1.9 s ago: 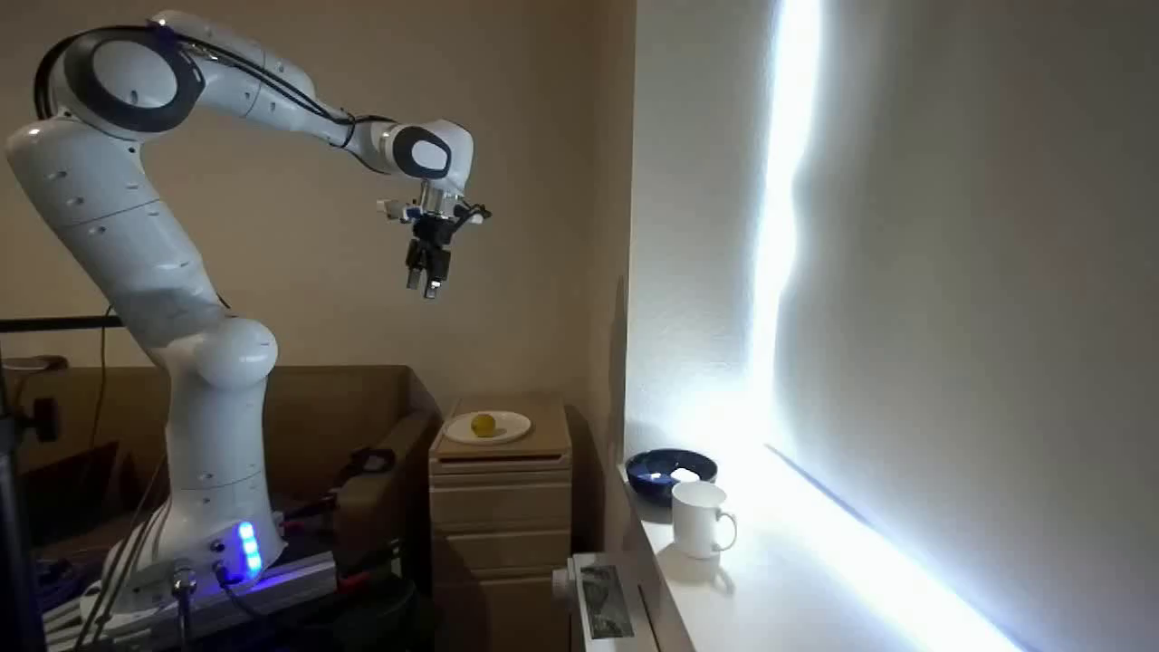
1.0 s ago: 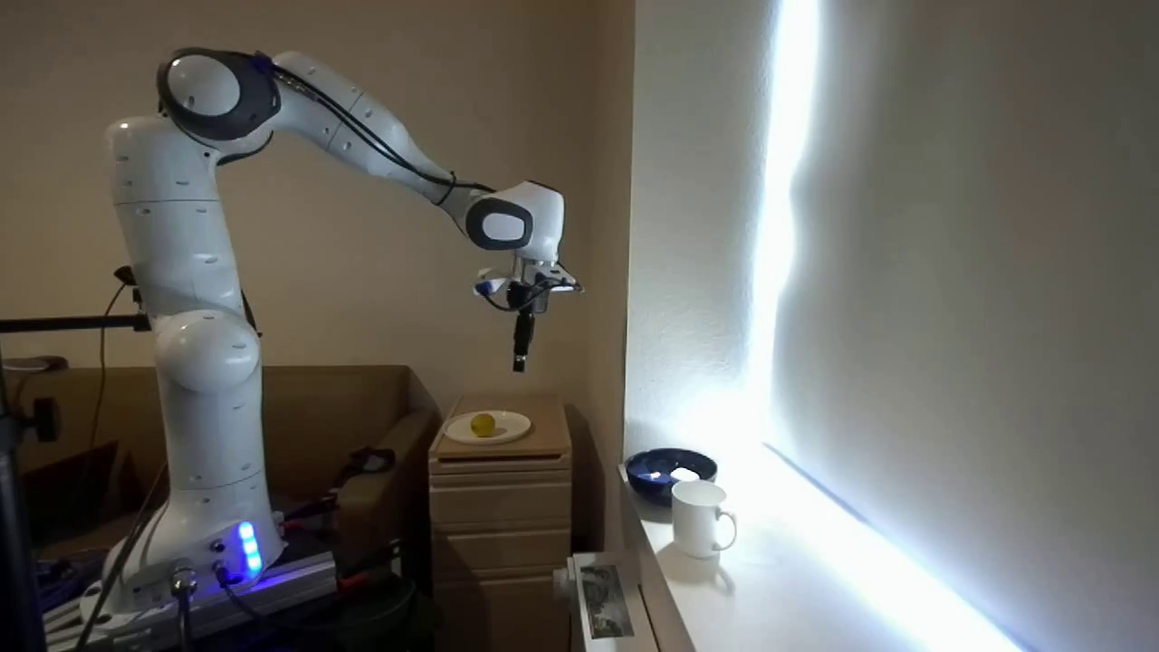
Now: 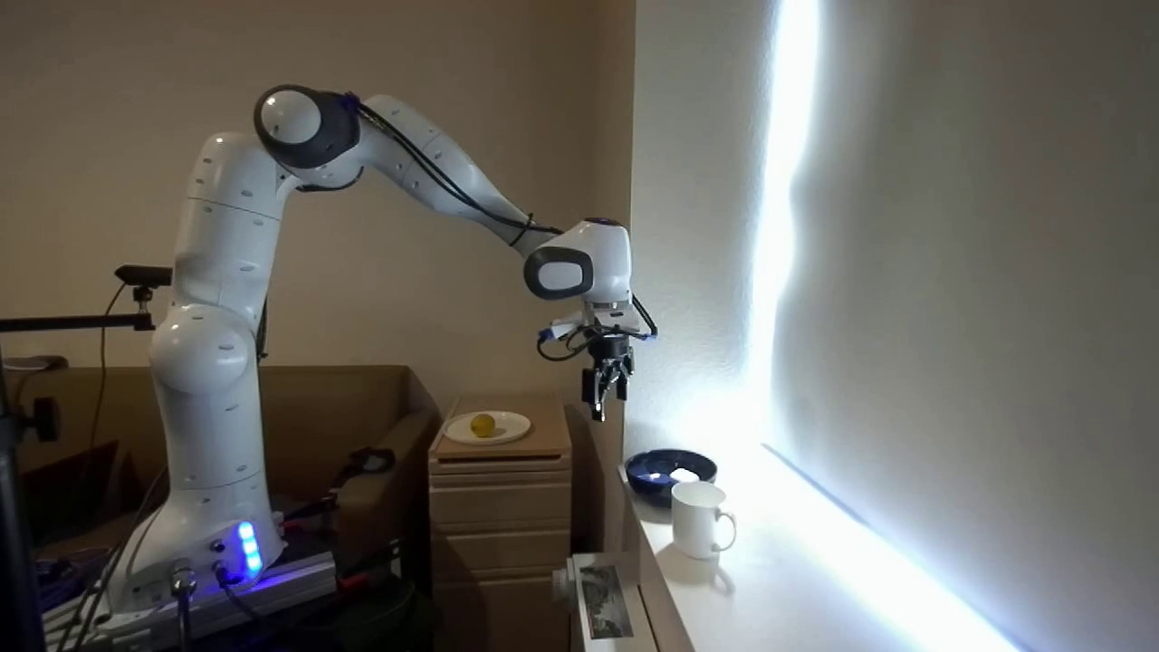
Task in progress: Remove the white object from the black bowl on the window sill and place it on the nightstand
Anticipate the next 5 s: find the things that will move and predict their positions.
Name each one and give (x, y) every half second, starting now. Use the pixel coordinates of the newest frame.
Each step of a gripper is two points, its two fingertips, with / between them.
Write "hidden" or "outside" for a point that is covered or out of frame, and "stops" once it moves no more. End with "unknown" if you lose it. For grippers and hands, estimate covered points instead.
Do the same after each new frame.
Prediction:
small white object: (685, 476) (685, 476) (685, 476) (685, 476) (685, 476) (685, 476) (685, 476) (685, 476) (681, 476) (682, 470) (655, 439)
gripper: (600, 418)/(621, 399) (608, 417)/(637, 398) (642, 436)/(672, 413) (657, 454)/(686, 430) (656, 469)/(686, 447) (657, 478)/(686, 456) (666, 489)/(697, 468) (667, 489)/(698, 472) (669, 488)/(688, 481) (671, 485)/(688, 477) (669, 436)/(684, 426)

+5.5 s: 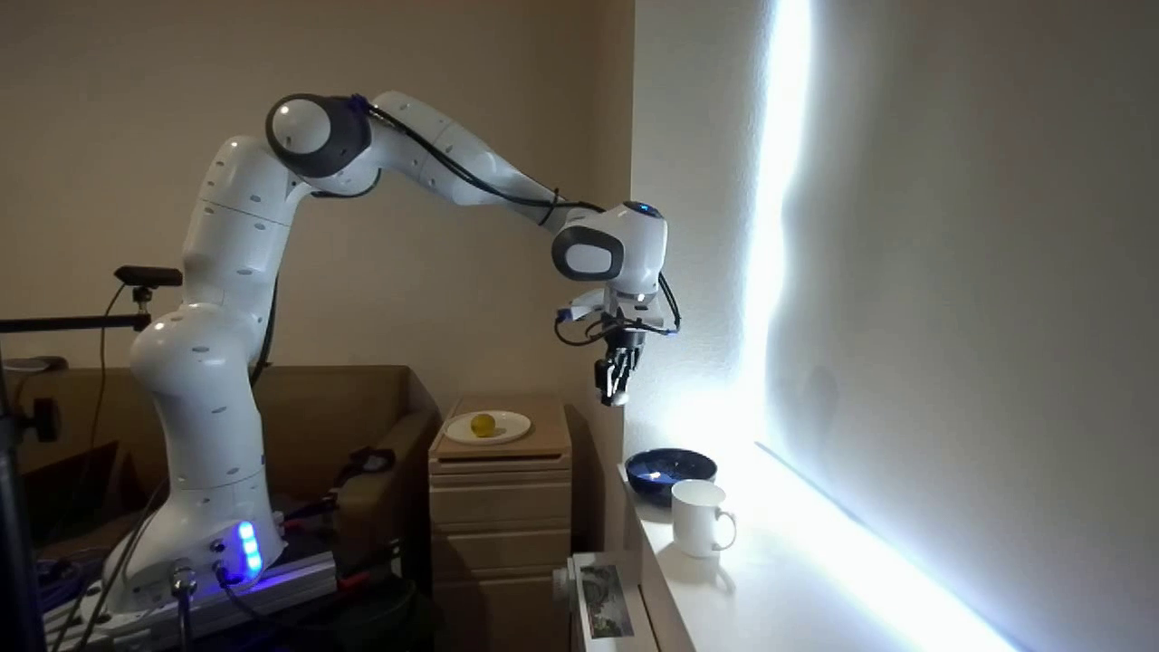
small white object: (618, 398) (588, 396) (533, 379) (526, 382) (527, 389) (525, 393) (522, 393) (524, 399) (538, 414) (543, 424) (541, 431)
gripper: (609, 405)/(620, 394) (584, 402)/(593, 393) (534, 387)/(534, 380) (529, 382)/(528, 375) (534, 393)/(532, 385) (532, 397)/(531, 389) (528, 396)/(527, 388) (532, 401)/(531, 394) (545, 419)/(545, 410) (549, 429)/(550, 420) (546, 438)/(548, 429)

